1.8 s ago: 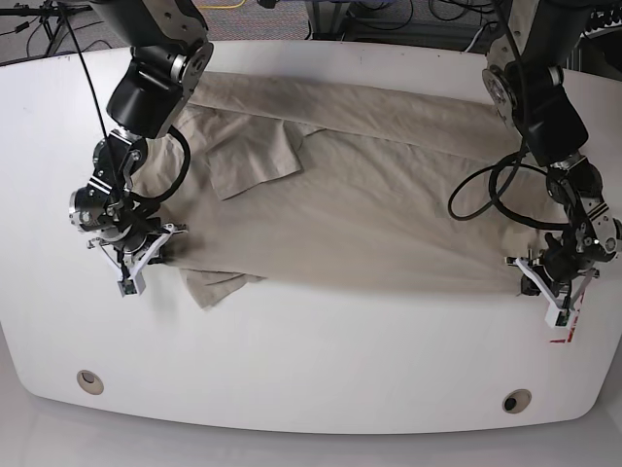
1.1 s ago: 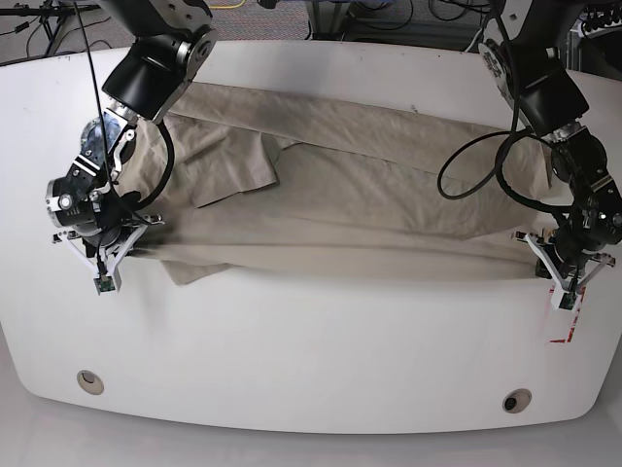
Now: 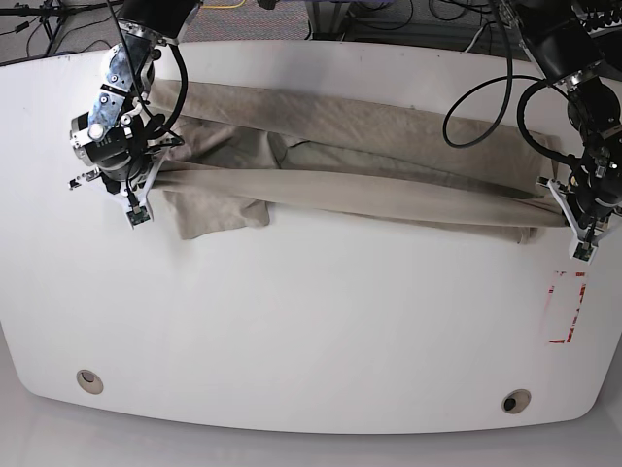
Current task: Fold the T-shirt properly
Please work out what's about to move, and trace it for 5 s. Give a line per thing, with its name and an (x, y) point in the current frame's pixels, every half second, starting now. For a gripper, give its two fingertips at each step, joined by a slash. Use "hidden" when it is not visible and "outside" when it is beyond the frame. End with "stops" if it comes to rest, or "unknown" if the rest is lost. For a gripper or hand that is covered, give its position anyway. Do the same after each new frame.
beige T-shirt: (350, 162) (350, 156) (350, 152) (350, 151) (350, 151) (343, 159) (334, 169) (326, 179) stops
robot's left gripper: (572, 232)/(571, 232) (567, 206)/(566, 205) (578, 205)/(561, 198) (591, 231)/(555, 216) (558, 236)/(523, 224) (548, 190)/(523, 181) (549, 184)/(525, 174) (542, 184)/(518, 174) (554, 201)/(528, 191) (561, 217)/(535, 207) (561, 217)/(535, 207)
robot's right gripper: (138, 186)/(135, 187) (151, 157)/(147, 158) (158, 141)/(140, 147) (184, 156)/(140, 169) (183, 179)/(163, 185) (179, 130)/(172, 133) (170, 177)/(164, 179) (152, 206)/(140, 211) (180, 245)/(133, 261) (206, 253)/(164, 263) (223, 256)/(185, 265)

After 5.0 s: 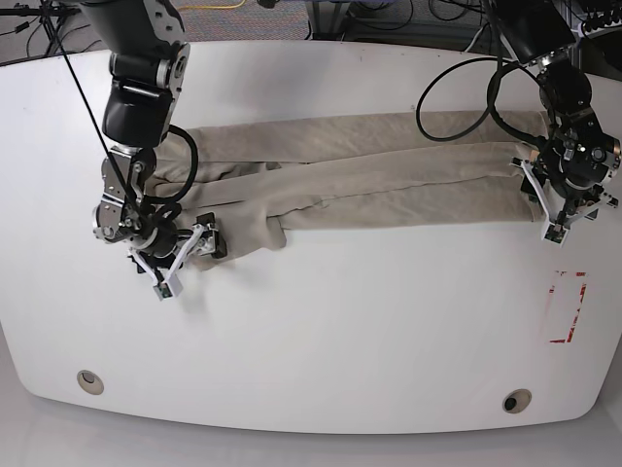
robot's left gripper: (561, 217)/(535, 207) (561, 217)/(535, 207) (560, 217)/(534, 207) (560, 216)/(533, 205) (556, 209)/(530, 199) (556, 215)/(530, 206) (554, 227)/(517, 218) (565, 213)/(530, 212) (577, 191)/(546, 193) (569, 169)/(539, 171) (529, 189)/(502, 188)
robot's right gripper: (223, 256)/(185, 265) (221, 259)/(220, 260) (225, 276)/(224, 277) (250, 202)/(249, 203) (275, 159)/(274, 161) (263, 154)/(229, 184) (192, 186)/(188, 188) (197, 178)/(194, 179) stops

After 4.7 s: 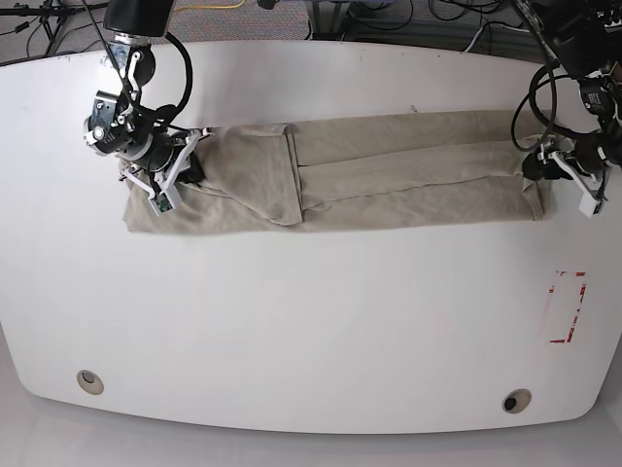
beige T-shirt: (335, 174) (338, 171) (340, 167) (313, 182) (292, 184) (290, 184) (293, 183) (295, 182) stops
robot's left gripper: (557, 178)/(527, 178) (519, 186)/(506, 186) (530, 186)/(528, 185) (459, 210)/(457, 208) (383, 223)/(381, 221) (378, 227)/(374, 224) (359, 251)/(325, 222) (392, 273)/(362, 251) (453, 222)/(425, 208) (435, 208)/(409, 193) (365, 198)/(344, 175)
robot's right gripper: (198, 179)/(195, 181) (199, 179)/(195, 181) (200, 180)/(196, 181) (201, 180)/(197, 181) (201, 180)/(197, 181) (201, 179)/(197, 180) (200, 178)/(196, 179) (209, 178)/(205, 179) (211, 177)/(207, 178) stops

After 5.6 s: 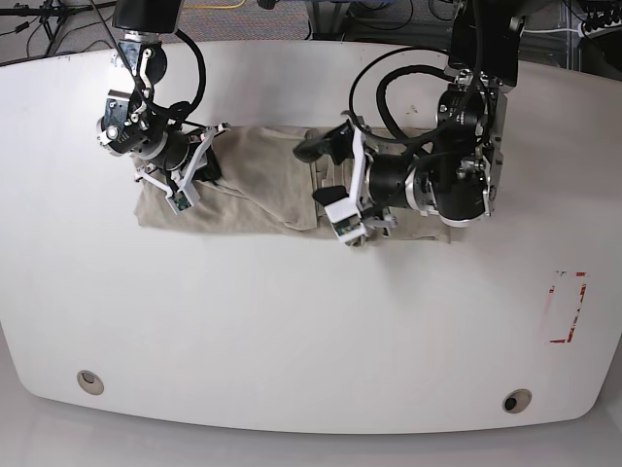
beige T-shirt: (298, 182) (298, 182) (298, 182) (305, 182) (305, 183) (305, 183) (305, 183) (298, 182) (300, 189) (323, 197) (337, 199)
robot's left gripper: (314, 199)/(298, 162) (409, 215)/(400, 207) (421, 190)/(418, 187) (453, 185)/(450, 183) (452, 188)/(449, 186) (452, 188)/(449, 186) (449, 188)/(446, 186) (443, 187)/(440, 185) (422, 184)/(419, 182) (402, 186)/(399, 183) (398, 185)/(395, 183)
robot's right gripper: (215, 177)/(212, 179) (213, 180)/(209, 182) (203, 207)/(199, 209) (163, 228)/(118, 228) (150, 204)/(113, 188) (145, 192)/(112, 175) (196, 206)/(161, 194) (188, 192)/(185, 191) (193, 212)/(189, 213) (285, 226)/(281, 228) (345, 224)/(341, 227)

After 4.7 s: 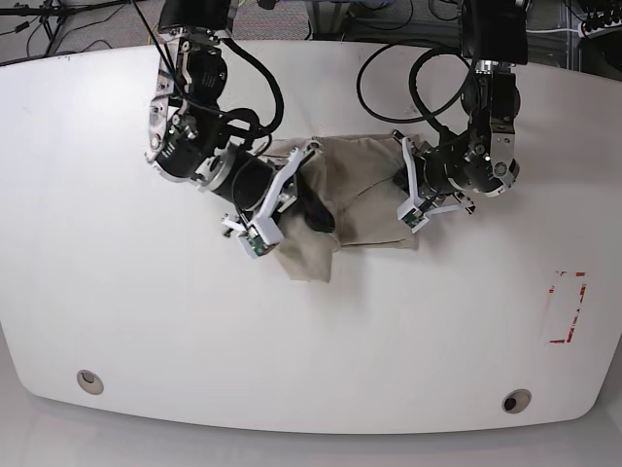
beige T-shirt: (335, 199) (339, 198) (341, 195) (343, 190) (344, 187) (344, 187) (344, 187) (344, 186) (343, 186) (337, 183) (330, 194)
robot's left gripper: (399, 185)/(396, 183) (398, 185)/(395, 183) (398, 186)/(394, 182) (410, 195)/(391, 180) (461, 251)/(432, 235) outside outside (505, 246)/(477, 228) (408, 194)/(382, 172) (395, 177)/(371, 157) (383, 233)/(361, 213)
robot's right gripper: (325, 232)/(322, 234) (344, 225)/(337, 229) (393, 221)/(361, 241) (392, 229)/(351, 261) (354, 212)/(312, 239) (357, 189)/(317, 214) (372, 180)/(352, 195) (309, 231)/(301, 237) (293, 260)/(285, 265) (285, 225)/(278, 229) (274, 193)/(267, 197)

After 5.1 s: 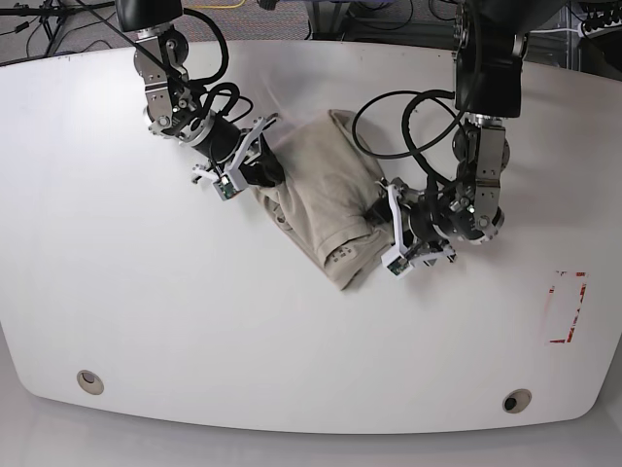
beige T-shirt: (328, 197) (333, 200) (338, 197) (338, 197) (338, 197) (354, 194) (358, 194) (357, 194) (377, 195) (485, 195) (572, 189)
robot's left gripper: (390, 245)/(368, 224) (409, 327)/(388, 302) (411, 298)/(385, 271) (382, 214)/(357, 189) (388, 191)/(366, 169) (425, 215)/(402, 191) (410, 260)/(383, 234) (368, 245)/(336, 229) (384, 219)/(355, 205) (501, 223)/(474, 210) (590, 212)/(565, 203)
robot's right gripper: (278, 185)/(271, 189) (286, 172)/(279, 176) (301, 197)/(293, 203) (291, 198)/(283, 203) (289, 194)/(282, 198) (295, 186)/(287, 191) (279, 196)/(271, 201) (273, 195)/(264, 200) (272, 194)/(263, 199) (257, 195)/(248, 199) (259, 188)/(250, 193)

